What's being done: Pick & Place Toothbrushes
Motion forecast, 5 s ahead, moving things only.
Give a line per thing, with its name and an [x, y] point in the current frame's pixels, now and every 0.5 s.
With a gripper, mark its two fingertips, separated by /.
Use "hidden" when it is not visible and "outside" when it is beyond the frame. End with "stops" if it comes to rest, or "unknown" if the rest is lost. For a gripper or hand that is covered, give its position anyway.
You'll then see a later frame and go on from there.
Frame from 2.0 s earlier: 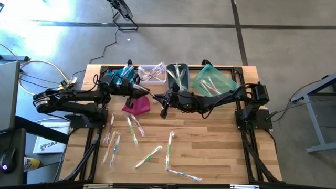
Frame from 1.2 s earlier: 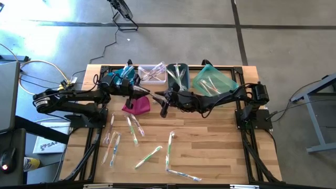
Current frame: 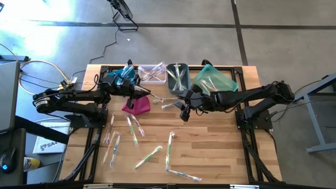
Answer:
wrapped purple toothbrush: [149, 93] [150, 87] [150, 81] [149, 75] [149, 69] [150, 72] [150, 74] [151, 76] stops
robot's left gripper: [151, 92]/[151, 92] [152, 86]/[152, 86] [144, 70]/[144, 70] [142, 67]/[142, 67] [150, 66]/[150, 66] [152, 70]/[153, 70] [151, 72]/[152, 72] [153, 62]/[158, 64] [148, 59]/[153, 62] [148, 68]/[151, 71] [154, 75]/[156, 77]
robot's right gripper: [176, 105]/[178, 99] [181, 108]/[181, 108] [181, 110]/[181, 110] [179, 110]/[179, 110] [177, 110]/[177, 110] [177, 111]/[177, 111] [177, 111]/[177, 111] [177, 111]/[177, 111] [176, 111]/[176, 111] stops

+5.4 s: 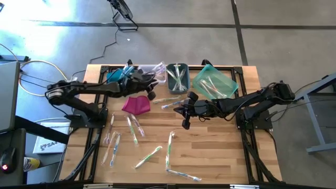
robot's left gripper: [157, 80]/[158, 82] [147, 88]/[148, 90] [146, 92]/[146, 95] [145, 100]/[145, 102] [145, 103]/[145, 105] [146, 111]/[146, 114] [147, 114]/[147, 116] [147, 120]/[147, 122] [147, 121]/[147, 123] [150, 117]/[149, 120] [148, 116]/[147, 120]
robot's right gripper: [174, 110]/[174, 110] [175, 110]/[175, 110] [176, 111]/[176, 111] [179, 115]/[179, 115] [183, 113]/[183, 113] [183, 117]/[183, 117] [190, 107]/[190, 107] stops

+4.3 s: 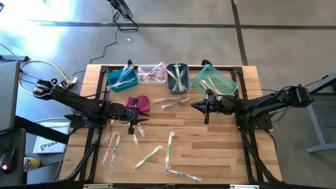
robot's left gripper: [149, 117]/[149, 119] [149, 117]/[149, 120] [148, 115]/[147, 121] [143, 115]/[141, 122] [145, 115]/[143, 122] [146, 117]/[144, 123] [142, 120]/[139, 127] [141, 123]/[138, 130] [140, 124]/[138, 130] [139, 127]/[138, 129] [142, 127]/[142, 127]

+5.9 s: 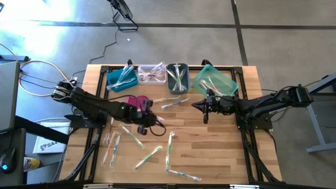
wrapped pink toothbrush: [152, 115] [160, 108] [165, 91] [161, 78] [158, 72] [157, 71] [154, 72] stops
robot's left gripper: [155, 116]/[155, 116] [163, 110]/[163, 110] [170, 95]/[170, 95] [164, 77]/[164, 77] [160, 71]/[160, 71] [159, 69]/[159, 69] [155, 72]/[155, 72] [153, 75]/[153, 75] [152, 74]/[153, 76] stops

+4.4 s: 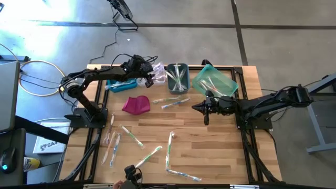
robot's left gripper: [153, 71]/[155, 75] [153, 72]/[155, 75] [155, 75]/[157, 78] [157, 85]/[158, 90] [157, 97]/[158, 102] [159, 96]/[160, 101] [159, 95]/[160, 100] [158, 97]/[159, 101] [158, 98]/[159, 102] stops

